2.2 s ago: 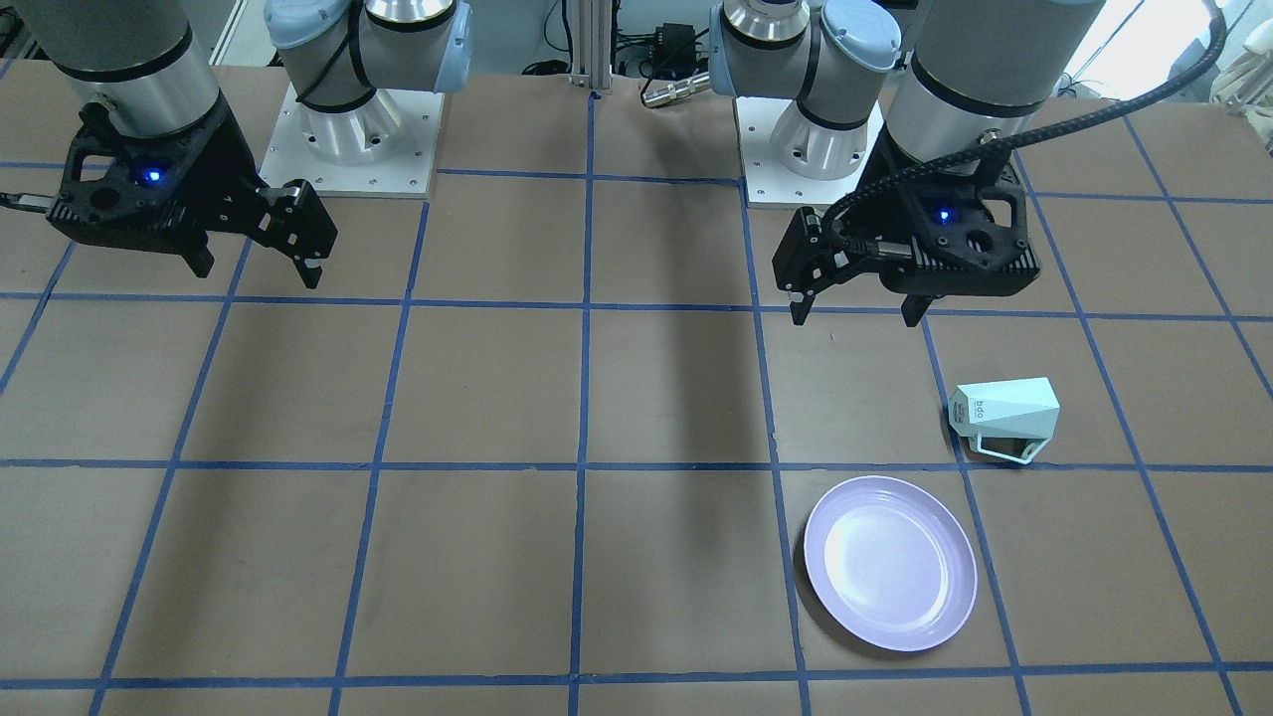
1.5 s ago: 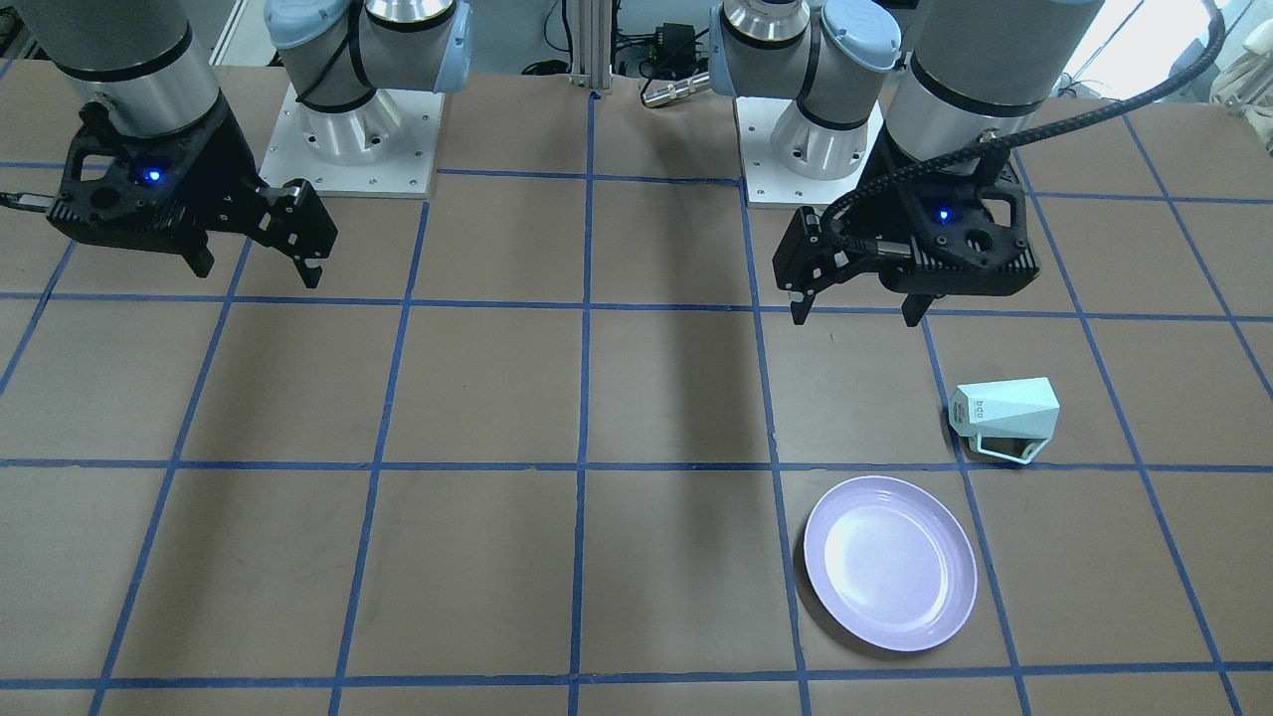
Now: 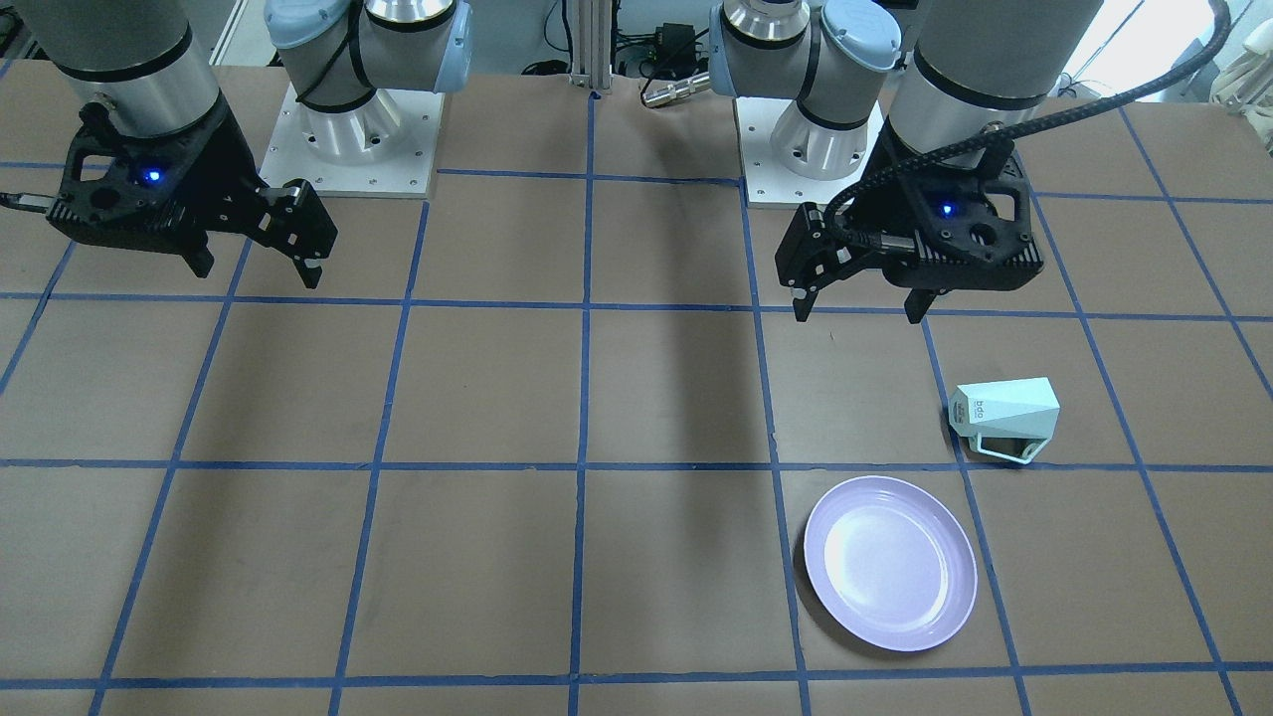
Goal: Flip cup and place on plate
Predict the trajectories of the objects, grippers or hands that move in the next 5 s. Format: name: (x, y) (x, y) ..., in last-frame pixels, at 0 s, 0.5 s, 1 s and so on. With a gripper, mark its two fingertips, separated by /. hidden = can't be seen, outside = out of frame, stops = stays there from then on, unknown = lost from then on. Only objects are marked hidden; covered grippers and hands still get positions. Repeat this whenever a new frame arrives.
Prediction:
robot's left gripper: (904, 318)/(802, 316) (913, 322)/(813, 320) (983, 335)/(888, 334) (1026, 352)/(941, 354) (1051, 370)/(971, 369) (1089, 379)/(1011, 371) (1127, 378)/(1055, 366) (1150, 385)/(1087, 372) (1155, 397)/(1104, 381) (1149, 408)/(1109, 389) (1130, 413)/(1104, 394)

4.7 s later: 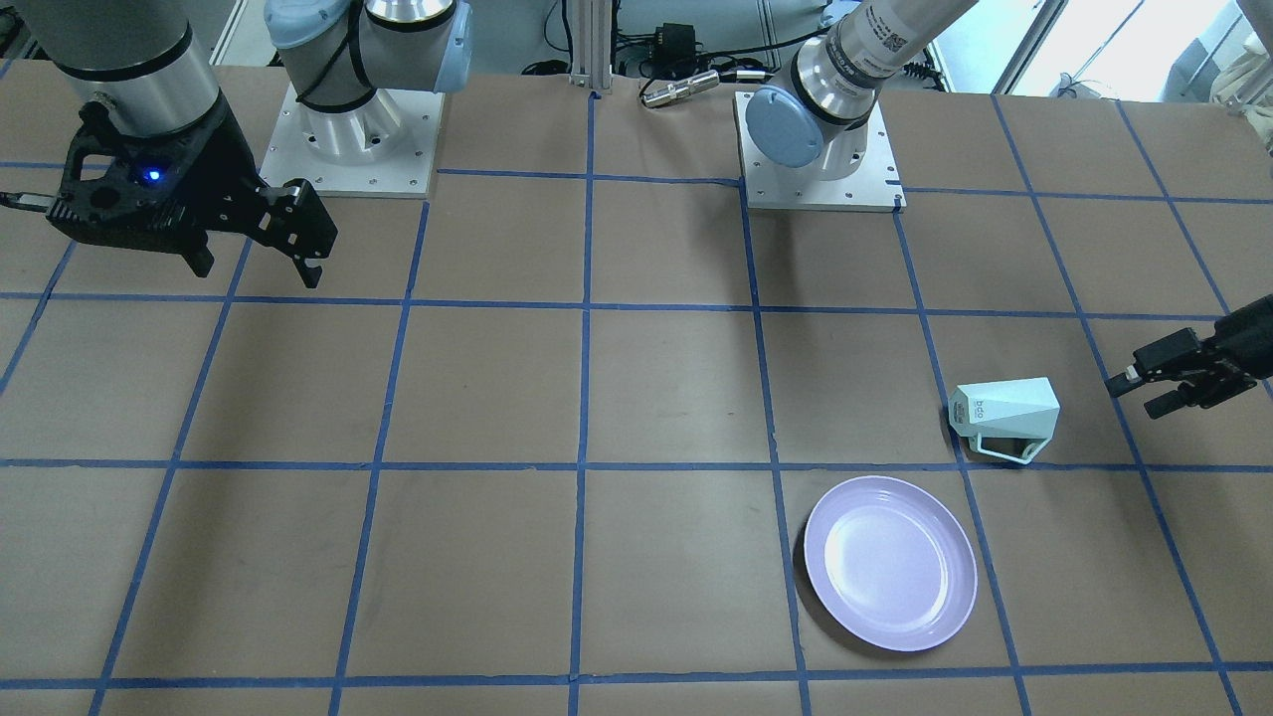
robot's left gripper: (1145, 412)/(1108, 392) (1123, 413)/(1102, 393) (1101, 411)/(1092, 389) (1076, 407)/(1075, 383) (1055, 409)/(1060, 384) (1040, 408)/(1050, 384) (1026, 408)/(1037, 384) (1018, 408)/(1030, 385) (1011, 411)/(1023, 387) (1002, 413)/(1013, 389) (999, 414)/(1009, 390)

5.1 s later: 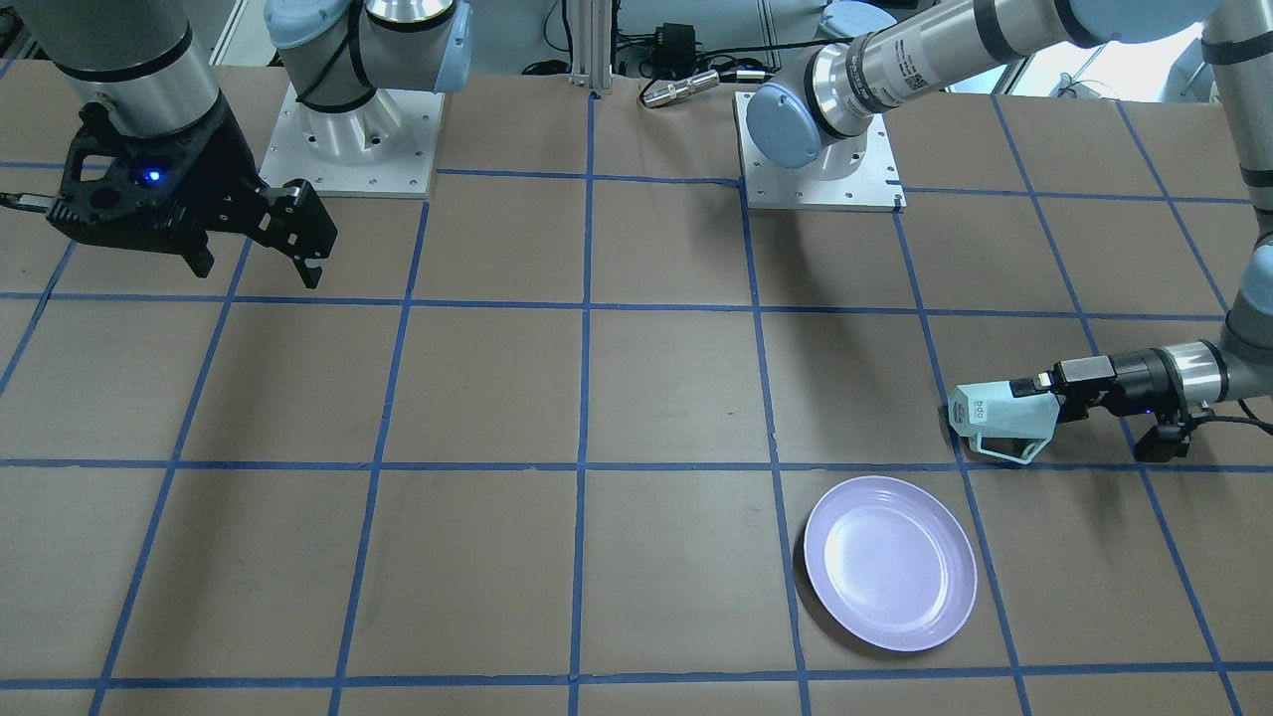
mint green faceted cup: (1006, 416) (1006, 416) (1006, 416) (1009, 416) (1021, 417) (1038, 414) (1032, 416) (1026, 419) (1020, 422) (996, 482) (967, 517)
robot's left gripper: (999, 414)/(1009, 390) (998, 415)/(1007, 392) (993, 409)/(996, 402) (994, 410)/(996, 405) (1006, 407)/(1006, 405) (1019, 403)/(1020, 401) (1014, 389)/(1014, 386) (998, 383)/(996, 381) (982, 408)/(978, 406) (957, 469)/(952, 468) (924, 506)/(918, 504)

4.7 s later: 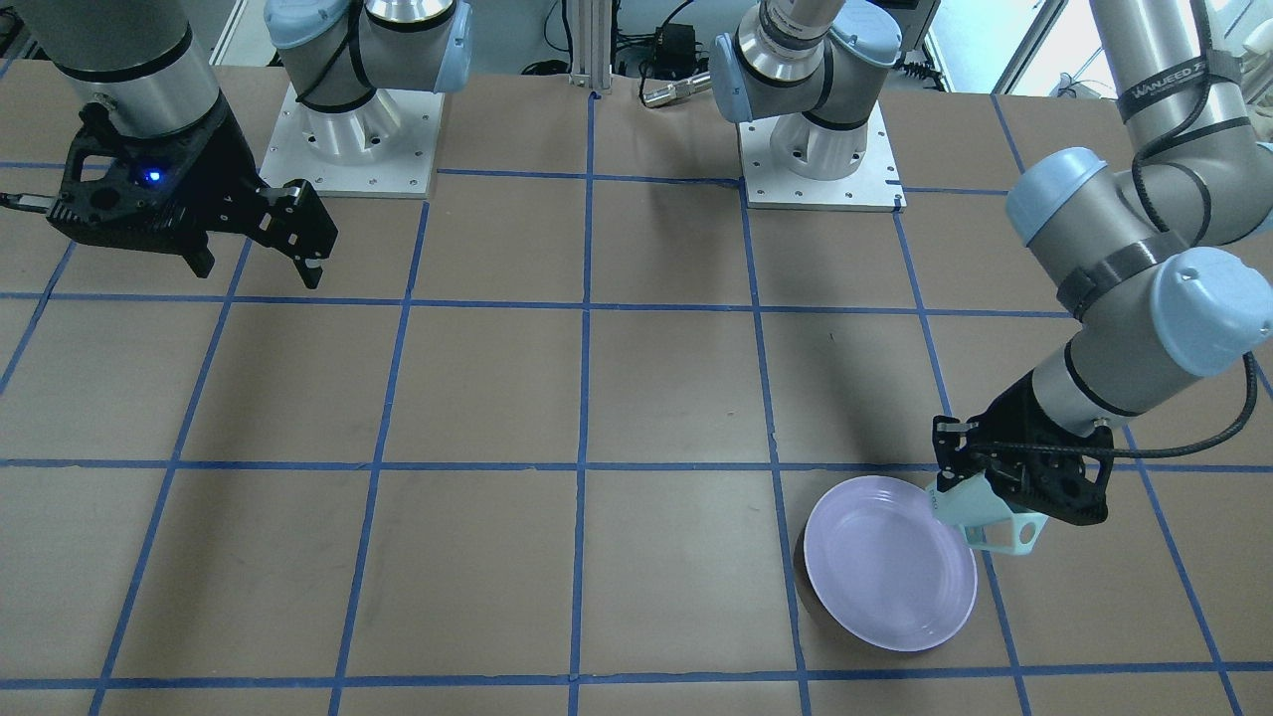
mint green faceted cup: (987, 505) (955, 524) (922, 542) (907, 549) stops
robot's left gripper: (947, 485)/(942, 484) (911, 516)/(905, 514) (884, 530)/(879, 528) (871, 536)/(865, 533) (871, 535)/(866, 533) (868, 535)/(863, 533) (866, 533)/(860, 531) (880, 539)/(844, 524) (904, 539)/(829, 509) (905, 521)/(828, 492) (921, 470)/(838, 445)

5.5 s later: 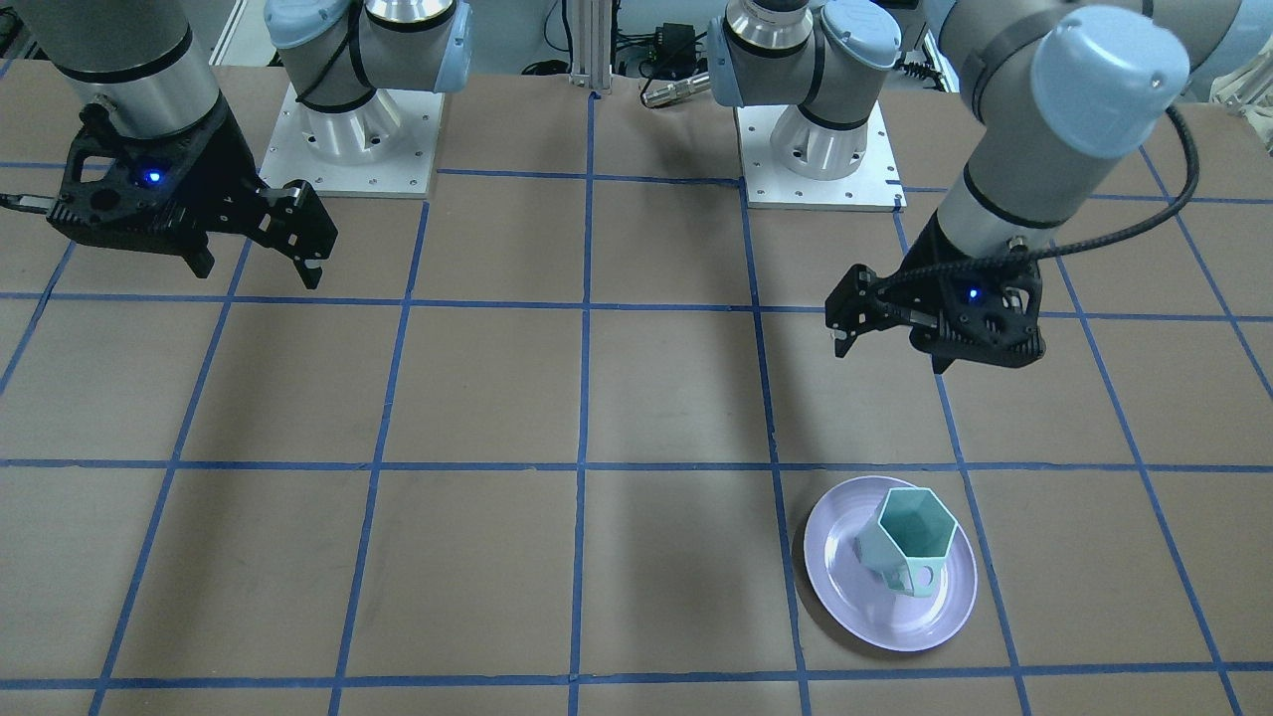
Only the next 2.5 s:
robot's left gripper: (930, 367)/(841, 352) (924, 276)/(832, 267) (905, 283)/(805, 277) (920, 288)/(818, 284) stops

